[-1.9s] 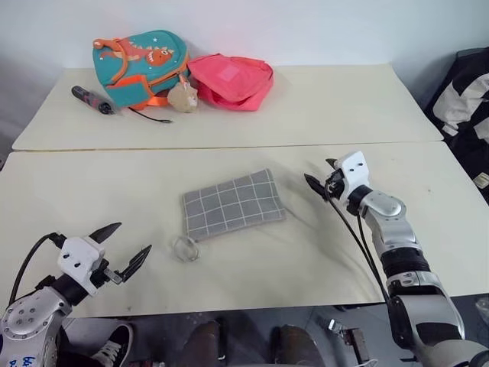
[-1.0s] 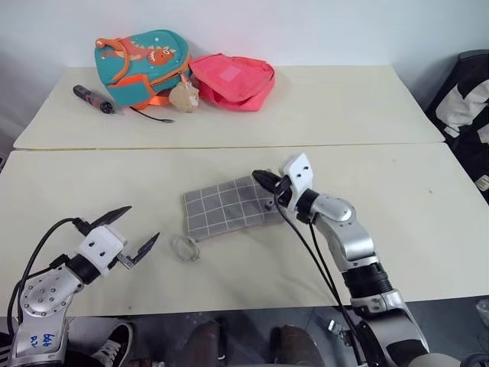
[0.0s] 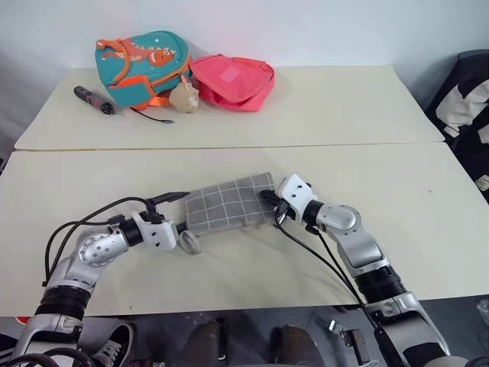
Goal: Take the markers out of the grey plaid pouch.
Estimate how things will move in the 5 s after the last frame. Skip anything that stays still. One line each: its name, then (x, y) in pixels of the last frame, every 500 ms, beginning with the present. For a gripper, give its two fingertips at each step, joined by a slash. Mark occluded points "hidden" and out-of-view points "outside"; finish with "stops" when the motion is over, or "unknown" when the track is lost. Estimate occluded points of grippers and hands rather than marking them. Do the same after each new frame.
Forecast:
grey plaid pouch: (231, 203) (235, 202) (229, 180) (229, 170) (233, 170) (233, 171) (234, 171) (234, 171) (236, 172) (237, 181) (232, 184)
left gripper: (189, 193)/(194, 222) (203, 205)/(201, 212) (203, 189)/(201, 193) (205, 182)/(203, 186) (211, 182)/(209, 187) (210, 183)/(209, 188) (211, 183)/(209, 188) (212, 183)/(210, 188) (213, 183)/(211, 188) (212, 191)/(210, 195) (202, 194)/(200, 198)
right gripper: (260, 193)/(263, 190) (256, 195)/(263, 185) (252, 221)/(260, 202) (233, 230)/(245, 213) (220, 223)/(232, 209) (218, 219)/(224, 213) (216, 212)/(220, 208) (219, 212)/(223, 207) (218, 208)/(221, 205) (240, 212)/(242, 209) (272, 202)/(273, 199)

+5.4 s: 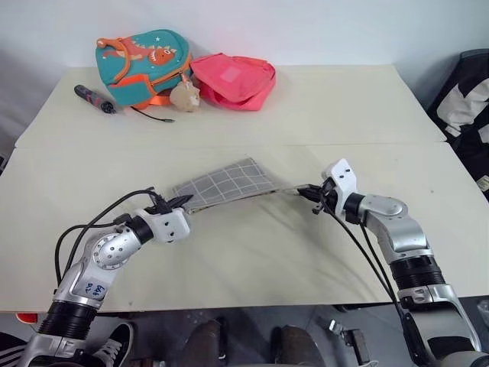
grey plaid pouch: (226, 185) (231, 185) (239, 186) (246, 188) (254, 192) (256, 190) (261, 196) (264, 197) (263, 196) (262, 197) (269, 196)
left gripper: (193, 195)/(191, 199) (199, 193)/(198, 197) (205, 192)/(206, 195) (213, 191)/(214, 194) (228, 194)/(229, 197) (226, 193)/(228, 197) (229, 197)/(232, 203) (233, 194)/(236, 200) stops
right gripper: (297, 191)/(299, 188) (277, 193)/(282, 187) (253, 193)/(256, 188) (231, 194)/(233, 190) (239, 197)/(242, 192) (236, 191)/(240, 186) (240, 197)/(244, 188) (244, 199)/(248, 189) (243, 196)/(249, 188) (244, 196)/(251, 188) (238, 195)/(244, 188)

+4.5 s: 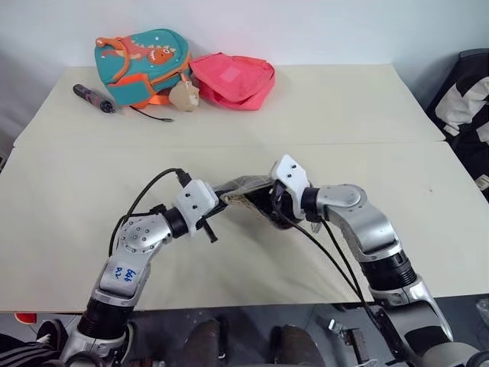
grey plaid pouch: (262, 197) (269, 196) (266, 196) (263, 197) (260, 198) (260, 196) (263, 190) (252, 184) (237, 179) (237, 178) (242, 179)
black marker with red cap: hidden hidden (261, 208) (260, 216) (259, 224) (256, 229) (256, 227) (282, 211) (347, 192) (360, 189) (360, 189)
green highlighter marker: hidden hidden hidden hidden hidden hidden (258, 181) (247, 181) (233, 178) (233, 177) (238, 178)
left gripper: (233, 190)/(235, 195) (233, 192)/(236, 197) (226, 191)/(230, 197) (225, 189)/(229, 195) (224, 186)/(229, 193) (225, 185)/(229, 191) (223, 184)/(228, 189) (209, 183)/(213, 188) (197, 183)/(200, 187) (197, 184)/(200, 189) (201, 187)/(205, 192)
right gripper: (244, 196)/(251, 188) (238, 195)/(244, 188) (236, 204)/(238, 190) (238, 217)/(241, 202) (241, 230)/(243, 215) (239, 238)/(242, 222) (237, 235)/(239, 220) (265, 217)/(267, 204) (331, 191)/(337, 180) (336, 189)/(354, 173) (286, 148)/(306, 123)

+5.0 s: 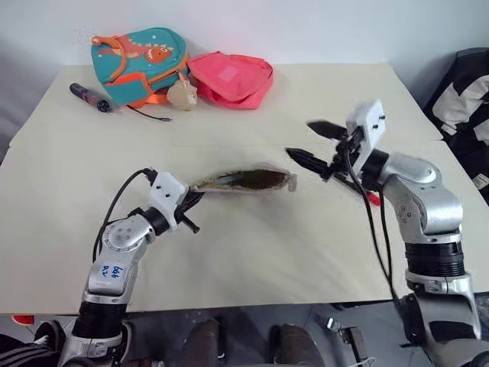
grey plaid pouch: (242, 179) (251, 183) (264, 183) (264, 185) (267, 189) (268, 189) (266, 183) (268, 179) (272, 181) (271, 186) (270, 191)
green highlighter marker: (238, 178) (246, 182) hidden hidden hidden hidden hidden (271, 182) (271, 190) (268, 207) (265, 225)
left gripper: (201, 187)/(205, 192) (212, 187)/(215, 191) (226, 190)/(230, 196) (227, 193)/(231, 199) (230, 193)/(234, 199) (230, 191)/(235, 196) (231, 182)/(235, 187) (234, 178)/(238, 183) (237, 179)/(241, 185) (240, 180)/(244, 187) (243, 180)/(246, 188)
right gripper: (286, 148)/(306, 123) (231, 186)/(234, 180) (240, 186)/(244, 180) (240, 188)/(249, 177) (244, 191)/(252, 178) (246, 189)/(252, 179) (245, 182)/(250, 176) (248, 179)/(251, 173) (252, 188)/(254, 181) (252, 208)/(253, 199) (251, 227)/(251, 217)

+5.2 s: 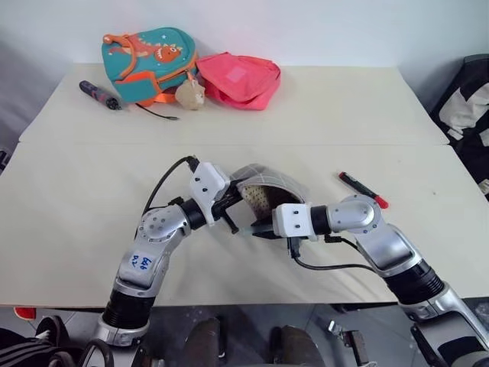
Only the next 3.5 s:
grey plaid pouch: (270, 193) (251, 186) (228, 177) (223, 176) (192, 154) (163, 153) (151, 159) (142, 164)
green highlighter marker: (264, 232) (285, 219) (316, 203) (335, 203) stops
left gripper: (244, 180)/(248, 189) (217, 177)/(221, 184) (188, 176)/(193, 180) (184, 178)/(189, 182) (164, 169)/(167, 172) (146, 181)/(155, 189) (138, 194)/(158, 210) (136, 204)/(165, 228)
right gripper: (251, 235)/(251, 225) (269, 219)/(270, 209) (299, 199)/(302, 190) (314, 197)/(323, 185) (283, 187)/(296, 167) (282, 185)/(297, 164) (298, 182)/(315, 162) (320, 178)/(339, 161)

